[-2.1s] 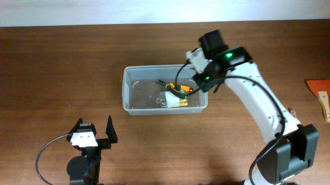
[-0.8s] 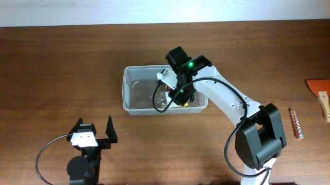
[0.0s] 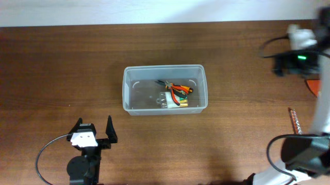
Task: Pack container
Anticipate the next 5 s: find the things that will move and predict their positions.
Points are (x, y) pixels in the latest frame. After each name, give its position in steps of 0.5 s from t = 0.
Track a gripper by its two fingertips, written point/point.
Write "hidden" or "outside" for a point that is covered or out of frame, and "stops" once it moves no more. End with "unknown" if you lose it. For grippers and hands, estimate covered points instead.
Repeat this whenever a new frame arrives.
robot's right gripper: (269, 70)/(298, 66) (299, 93)/(326, 93) (289, 118)/(313, 114) (289, 123)/(313, 121) (284, 125)/(308, 124) (281, 126)/(304, 125) (281, 124)/(303, 123) (285, 125)/(308, 126) (285, 124)/(307, 125) (287, 124)/(303, 124) (290, 123)/(297, 123)

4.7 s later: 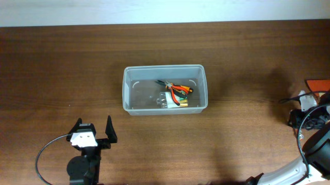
orange socket rail: (296, 123) (294, 123) (292, 105) (290, 84) hidden hidden (179, 85) (183, 85) stops
robot's right gripper: (289, 124)/(301, 124) (290, 122)/(293, 121) (291, 118)/(292, 118) (274, 69)/(275, 68) (191, 59)/(191, 58) (171, 72)/(171, 71) (172, 88)/(172, 85) (170, 95)/(175, 73) (213, 61)/(228, 37) (301, 65)/(329, 58) (324, 87)/outside

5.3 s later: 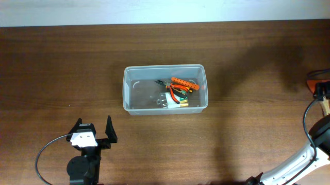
orange scraper with wooden handle: (321, 99) (321, 99) (321, 99) (321, 99) (321, 99) (321, 99) (321, 99) (322, 98) (323, 93) (300, 58) (246, 36)
robot's right gripper: (315, 95)/outside (312, 105)/outside (311, 107)/outside (311, 110)/outside (309, 109)/outside (309, 108)/outside (313, 107)/(329, 108) (319, 107)/(325, 108) (322, 106)/(325, 106) (311, 58)/(313, 58) (241, 44)/(242, 42)

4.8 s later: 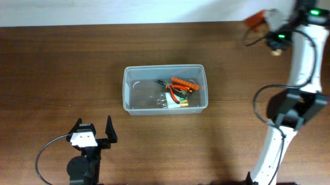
orange scraper with wooden handle: (265, 31) (217, 45) (170, 59) (151, 74) (155, 89) (153, 97) stops
robot's right gripper: (269, 43)/(272, 41) (208, 49)/(209, 47) (170, 64)/(171, 61) (162, 79)/(162, 76) (165, 90)/(165, 86) (164, 97)/(166, 80) (174, 59)/(187, 34) (260, 39)/(305, 24) (278, 112)/(324, 107) (284, 160)/outside (277, 150)/(320, 142)

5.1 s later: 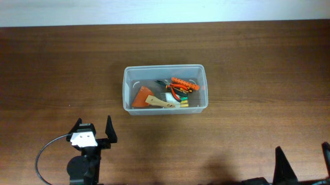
robot's right gripper: (278, 145)/(321, 140) (266, 122)/(304, 121) (254, 104)/(287, 106) (251, 104)/(283, 105) (245, 106)/(274, 107) (236, 112)/(263, 113) stops

